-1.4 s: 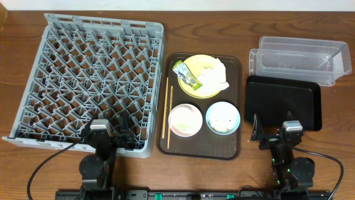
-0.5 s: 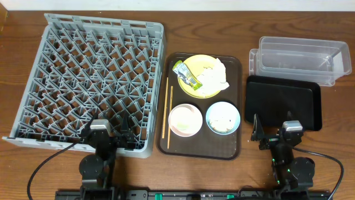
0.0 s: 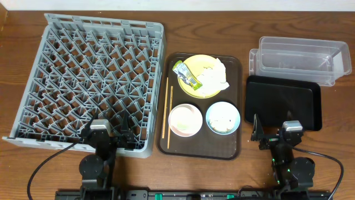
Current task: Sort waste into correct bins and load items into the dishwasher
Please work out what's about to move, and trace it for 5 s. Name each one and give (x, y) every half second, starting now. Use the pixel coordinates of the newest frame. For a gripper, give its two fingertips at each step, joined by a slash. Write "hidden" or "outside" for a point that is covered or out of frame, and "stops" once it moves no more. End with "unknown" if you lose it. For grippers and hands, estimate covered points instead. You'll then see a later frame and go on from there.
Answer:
green and yellow snack wrapper: (187, 76) (187, 76) (187, 76) (187, 76) (187, 76) (184, 78) (184, 74) (185, 73) (237, 31) (297, 28) (276, 59)
crumpled white napkin: (213, 78) (213, 78) (213, 78) (213, 78) (213, 78) (213, 78) (210, 83) stops
yellow plate: (201, 76) (201, 76) (201, 76) (201, 76) (201, 76) (203, 76) (210, 77) stops
robot's right gripper: (256, 115)/(286, 113) (256, 115)/(285, 113) (251, 107)/(280, 102) (235, 80)/(260, 71) (191, 75)/(207, 62) (182, 89)/(193, 80) (189, 82)/(189, 82) (190, 82)/(191, 81) (242, 46)/(242, 46) (287, 44)/(290, 46) (275, 44)/(289, 54)

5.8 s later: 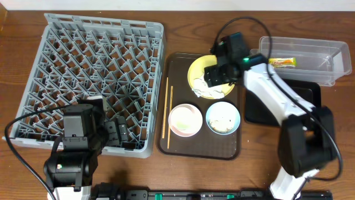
crumpled white napkin: (209, 84) (220, 66) (238, 50) (282, 52) (283, 67) stops
light blue bowl: (223, 118) (223, 118) (223, 118) (223, 118) (223, 118) (223, 118) (223, 118) (223, 118) (223, 116) (227, 106) (246, 96)
robot's right gripper: (205, 79)/(222, 75) (208, 86)/(208, 86) (256, 41)/(256, 41) (285, 49)/(296, 53) (268, 63)/(290, 67) (222, 111)/(239, 106) (206, 131)/(215, 125) (208, 132)/(212, 129) (208, 132)/(210, 131) (208, 121)/(208, 121) (241, 91)/(241, 91)

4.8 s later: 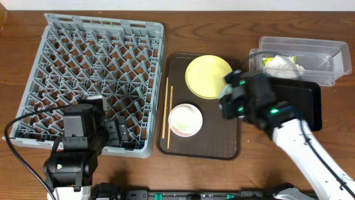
light blue bowl: (235, 96) (262, 95) (255, 96) (271, 95) (295, 94) (296, 93) (289, 91) (283, 86) (257, 66) (218, 49) (209, 55)
rice and food scraps: hidden (266, 104) (264, 106) (271, 109) (281, 109) (284, 109) stops
robot's right gripper: (223, 100)/(223, 100) (254, 89)/(254, 89) (252, 88)/(252, 88) (272, 86)/(272, 86) (303, 86)/(303, 86) (297, 84)/(297, 84) (292, 84)/(292, 84) (293, 80)/(293, 80) (262, 69)/(262, 69) (208, 48)/(208, 48) (198, 65)/(198, 65)

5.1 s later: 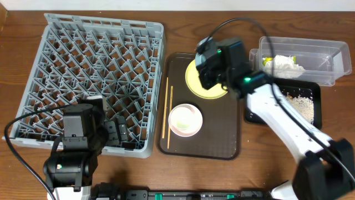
light blue bowl: (209, 57) (210, 73) stops
white cup: (184, 119) (184, 119) (184, 119) (184, 119) (186, 118) (201, 91) (193, 89) (183, 89) (179, 87) (181, 83) (183, 79)
robot's left gripper: (98, 114)/(127, 112) (98, 114)/(127, 112) (98, 114)/(127, 112) (98, 114)/(127, 112) (98, 114)/(127, 112) (108, 107)/(136, 108) (157, 83)/(169, 92) (181, 83)/(182, 97) (188, 84)/(189, 96) (190, 86)/(191, 98) (184, 79)/(188, 86)
robot's right gripper: (198, 68)/(198, 68) (197, 85)/(200, 83) (195, 85)/(203, 80) (186, 116)/(193, 111) (191, 116)/(191, 116) (210, 87)/(210, 87) (194, 76)/(194, 76) (180, 85)/(180, 85) (179, 83)/(179, 83) (182, 80)/(182, 80) (187, 74)/(187, 74)

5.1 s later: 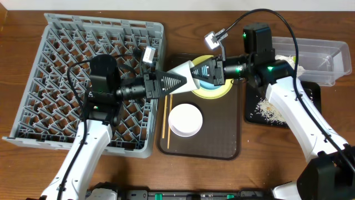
white cup: (184, 78) (181, 76) (179, 77) (183, 76) (181, 76) (168, 76) (141, 84) hidden (106, 117) stops
robot's left gripper: (184, 78)/(188, 82) (183, 72)/(187, 71) (188, 75)/(191, 73) (189, 74)/(192, 73) (189, 74)/(193, 78) (174, 66)/(182, 72) (129, 79)/(144, 78) (92, 103)/(110, 98) (98, 109)/(115, 104) (93, 111)/(118, 103) (125, 91)/(153, 91)
robot's right gripper: (188, 73)/(188, 73) (187, 72)/(187, 72) (184, 74)/(184, 74) (181, 75)/(182, 75) (183, 75)/(185, 73) (199, 73)/(202, 73) (213, 83)/(220, 84) (234, 87)/(244, 85) (236, 90)/(247, 88) (233, 91)/(251, 88) (253, 93)/(278, 94)

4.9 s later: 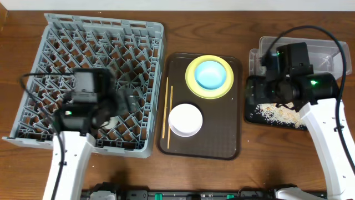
pale pink bowl: (185, 120) (185, 120) (185, 120) (189, 121) (196, 124) (196, 122) hidden hidden (195, 119) hidden (133, 74)
robot's left gripper: (112, 93)/(139, 89) (183, 100)/(207, 111) (202, 123)/(212, 129) (212, 120)/(212, 121) (176, 75)/(176, 75) (202, 103)/(202, 103) (221, 127)/(227, 132) (216, 128)/(219, 130) (218, 125)/(218, 125) (183, 78)/(183, 78) (139, 61)/(139, 61)
robot's right gripper: (247, 92)/(267, 92) (257, 93)/(286, 95) (257, 94)/(287, 96) (257, 94)/(287, 97) (258, 94)/(287, 97) (259, 96)/(288, 99) (265, 98)/(296, 101) stops

